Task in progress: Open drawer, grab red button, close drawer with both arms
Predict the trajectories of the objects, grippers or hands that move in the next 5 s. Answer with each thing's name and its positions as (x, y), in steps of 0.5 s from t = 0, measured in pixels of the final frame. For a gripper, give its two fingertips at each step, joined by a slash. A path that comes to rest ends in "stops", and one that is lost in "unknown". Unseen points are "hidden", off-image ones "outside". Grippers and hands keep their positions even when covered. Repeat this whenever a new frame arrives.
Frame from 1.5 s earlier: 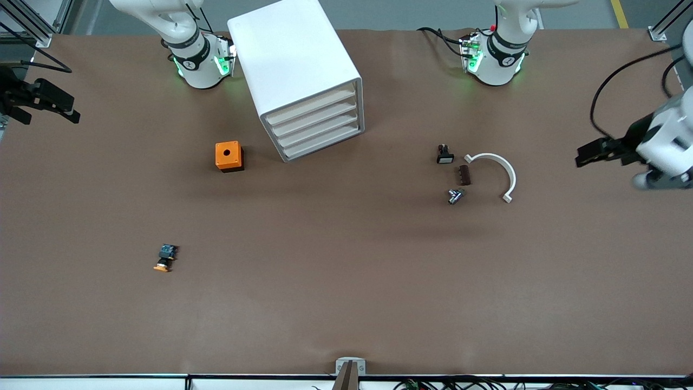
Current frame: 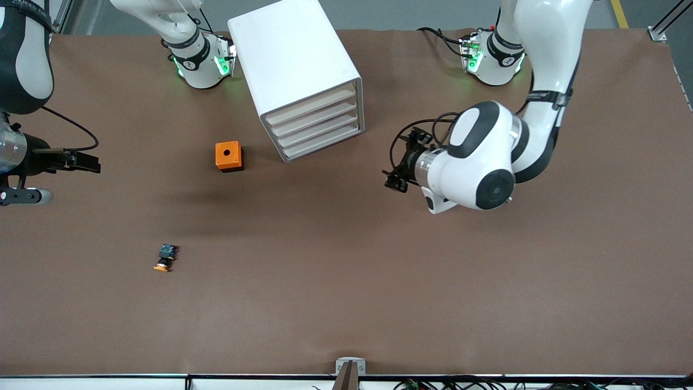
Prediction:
white cabinet drawer: (303, 85) (303, 85) (303, 85) (303, 85) (303, 85) (303, 85) (303, 85) (303, 85) (309, 102) (314, 115) (322, 137)
red push button: hidden hidden hidden hidden hidden hidden hidden hidden (327, 111) (332, 123) (341, 145)
robot's left gripper: (384, 170)/(399, 139) (359, 146)/(364, 117) (356, 141)/(356, 119) (350, 131)/(350, 120) (344, 117)/(343, 107) (343, 101)/(342, 95) (343, 97)/(343, 95) (344, 98)/(344, 96) (348, 118)/(348, 116) (351, 133)/(351, 130) (357, 162)/(357, 159)
robot's right gripper: (56, 169)/(97, 169) (59, 165)/(99, 169) (80, 162)/(117, 169) (85, 163)/(120, 171) (93, 170)/(127, 177) (95, 148)/(132, 152) (114, 111)/(155, 109) (85, 117)/(125, 120) (41, 101)/(79, 113) (88, 111)/(121, 130) (233, 120)/(259, 143)

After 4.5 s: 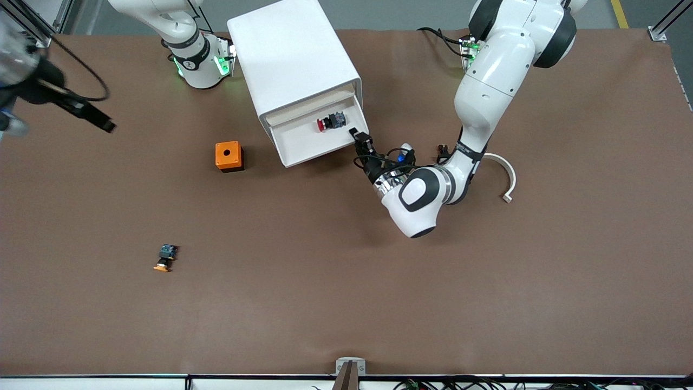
white cabinet drawer: (313, 113) (321, 136) (325, 145) stops
red push button: (331, 121) (341, 144) (345, 154) (345, 156) (345, 157) (345, 157) (345, 157) (319, 165) (247, 196) (193, 228) (180, 253)
robot's left gripper: (351, 131)/(350, 129) (357, 161)/(357, 158) (358, 168)/(357, 162) (358, 186)/(365, 161) (366, 196)/(382, 169) (378, 213)/(400, 191) (389, 241)/(413, 224) (381, 256)/(409, 242) (378, 253)/(405, 238) (349, 231)/(377, 218) (329, 205)/(358, 195)
robot's right gripper: (78, 109)/(111, 128) (225, 119)/(252, 143) (290, 132)/(308, 158) (326, 137)/(339, 163) (343, 140)/(355, 166) (343, 142)/(355, 168) (349, 148)/(354, 162) (331, 147)/(338, 160) (244, 184)/(258, 192) (192, 209)/(207, 213) (182, 242)/(195, 245)

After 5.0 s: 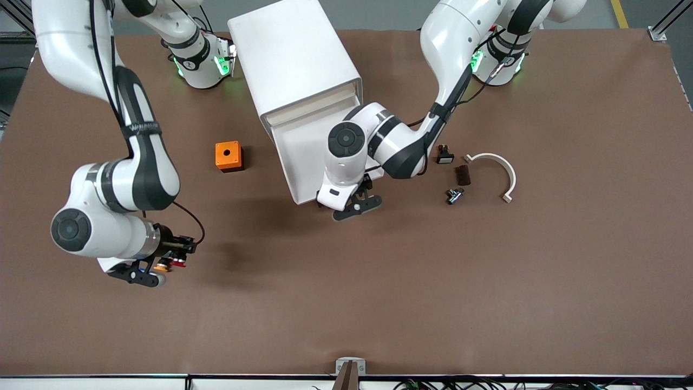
white cabinet drawer: (326, 148) (320, 132) (314, 115) (309, 102) (305, 90) (303, 85) stops
red push button: (179, 255) (181, 262) (190, 261) stops
robot's left gripper: (329, 204)/(357, 193) (323, 183)/(351, 173) (312, 167)/(339, 156) (306, 153)/(332, 141) (300, 143)/(325, 129) (297, 138)/(322, 124) (297, 139)/(321, 124) (301, 150)/(326, 134) (331, 183)/(357, 163) (402, 192)/(432, 172) (485, 176)/(522, 163)
robot's right gripper: (180, 243)/(194, 246) (181, 253)/(193, 256) (190, 253)/(201, 256) (188, 253)/(208, 258) (162, 239)/(194, 242) (95, 209)/(134, 211) (44, 174)/(86, 176) (19, 150)/(65, 150) outside/(45, 132) (4, 122)/(50, 122) (22, 108)/(66, 107)

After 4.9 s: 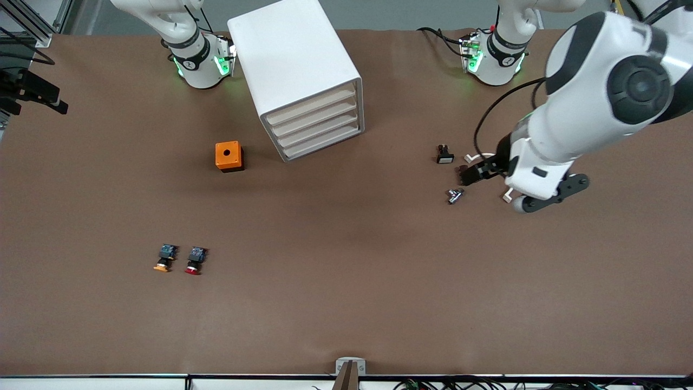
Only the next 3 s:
robot's left gripper: (469, 180)/(505, 165) (535, 168)/(575, 159) (559, 161)/(602, 155) (573, 154)/(615, 148) (576, 150)/(619, 145) stops
robot's right gripper: (21, 111)/(65, 110) (21, 106)/(66, 105) (31, 108)/(75, 108) (39, 117)/(83, 118) (33, 119)/(77, 119) stops

